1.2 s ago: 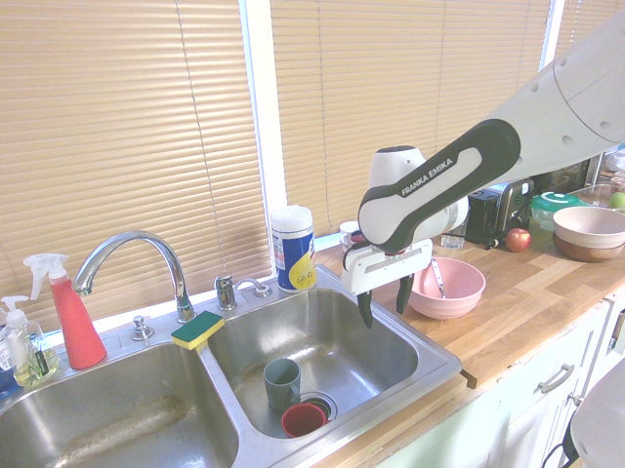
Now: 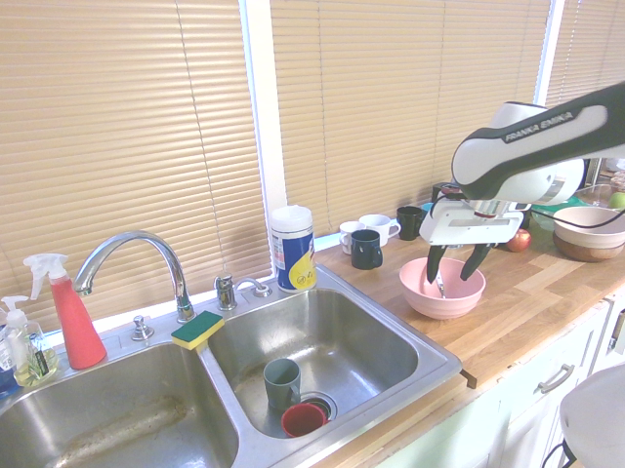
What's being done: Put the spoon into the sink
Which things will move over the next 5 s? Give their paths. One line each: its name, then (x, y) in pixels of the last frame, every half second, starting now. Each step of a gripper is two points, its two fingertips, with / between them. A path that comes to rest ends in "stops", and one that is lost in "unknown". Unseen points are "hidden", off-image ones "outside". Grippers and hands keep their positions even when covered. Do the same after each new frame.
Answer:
metal spoon: (439, 283) (439, 283) (439, 283) (439, 283) (439, 283) (437, 284) (444, 283) (423, 280) (397, 277) (375, 293) (355, 330)
robot gripper: (431, 283)/(463, 280) (420, 283)/(452, 282) (415, 283)/(445, 283) (420, 283)/(444, 283) (425, 284)/(442, 284) (428, 285)/(438, 284) (435, 282)/(445, 282) (413, 275)/(423, 274) (386, 267)/(395, 264) (363, 282)/(372, 278) (345, 322)/(352, 317)

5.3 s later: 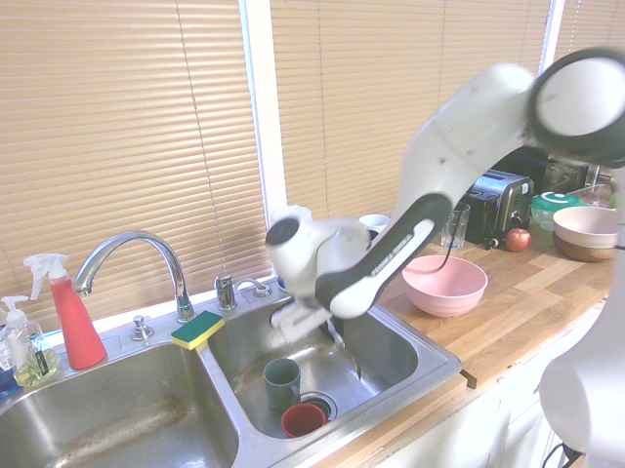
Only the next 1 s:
metal spoon: (345, 349) (333, 367) (323, 383)
robot gripper: (335, 343)/(342, 337) (324, 361)/(331, 356) (315, 376)/(321, 371)

